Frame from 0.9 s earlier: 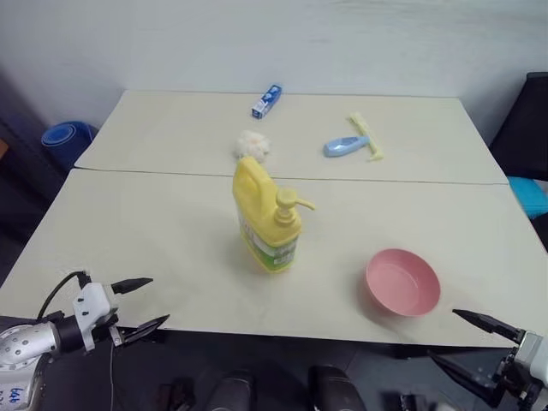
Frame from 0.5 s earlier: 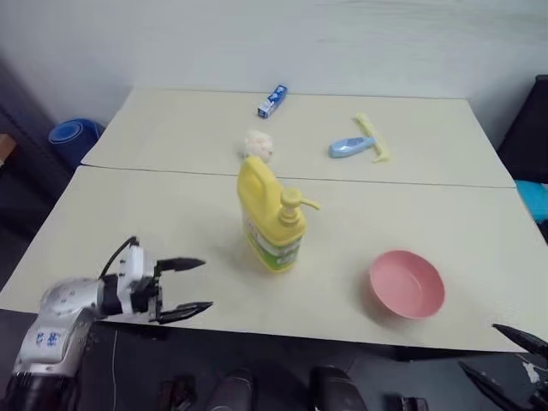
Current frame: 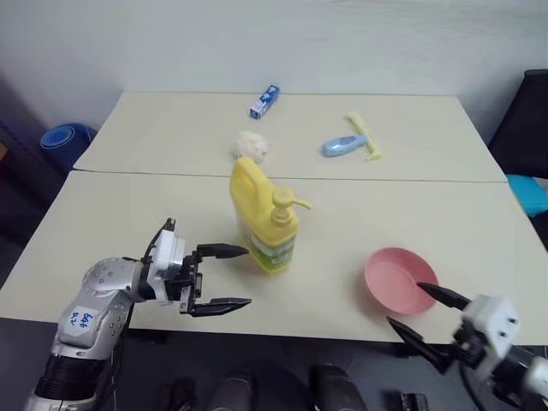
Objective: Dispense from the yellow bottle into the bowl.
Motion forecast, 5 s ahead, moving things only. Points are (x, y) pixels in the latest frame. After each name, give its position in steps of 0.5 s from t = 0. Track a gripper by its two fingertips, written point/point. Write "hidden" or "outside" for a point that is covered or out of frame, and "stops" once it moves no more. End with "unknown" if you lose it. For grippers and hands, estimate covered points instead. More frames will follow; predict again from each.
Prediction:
pink bowl: (401, 282) (405, 283) (396, 271) (363, 232) (337, 212) (334, 230) (331, 237) (329, 244) (326, 251) (325, 258) (325, 259)
left gripper: (249, 251)/(252, 301) (250, 253)/(254, 301) (250, 234)/(255, 274) (268, 166)/(269, 181) (306, 167)/(306, 171) (302, 165)/(302, 169) (301, 178)/(301, 182) stops
right gripper: (416, 283)/(386, 317) (384, 283)/(357, 304) (372, 283)/(363, 288) (346, 259)/(338, 268) (324, 239)/(316, 251) (326, 254)/(318, 266) (323, 262)/(316, 275) (321, 270)/(314, 283) (319, 278)/(313, 292) (320, 293)/(316, 307) (321, 295)/(317, 309)

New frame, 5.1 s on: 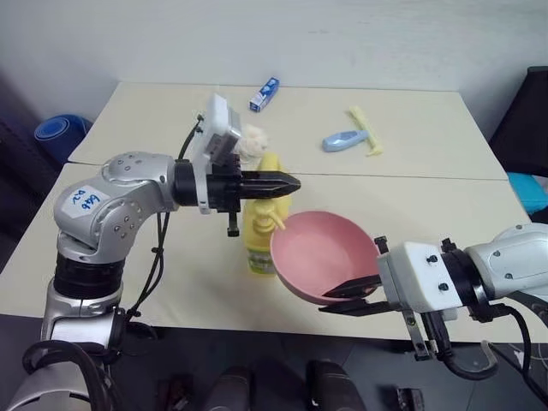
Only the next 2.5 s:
pink bowl: (325, 259) (325, 259) (330, 252) (402, 252) (438, 262) (433, 264)
left gripper: (301, 182)/(301, 186) (302, 187)/(303, 192) (301, 188)/(302, 193) (256, 138)/(257, 143) (201, 229)/(204, 235) (182, 267)/(194, 298)
right gripper: (322, 295)/(318, 309) (321, 295)/(318, 307) (325, 284)/(319, 298) (393, 274)/(383, 286) (419, 278)/(411, 287) (400, 272)/(386, 318)

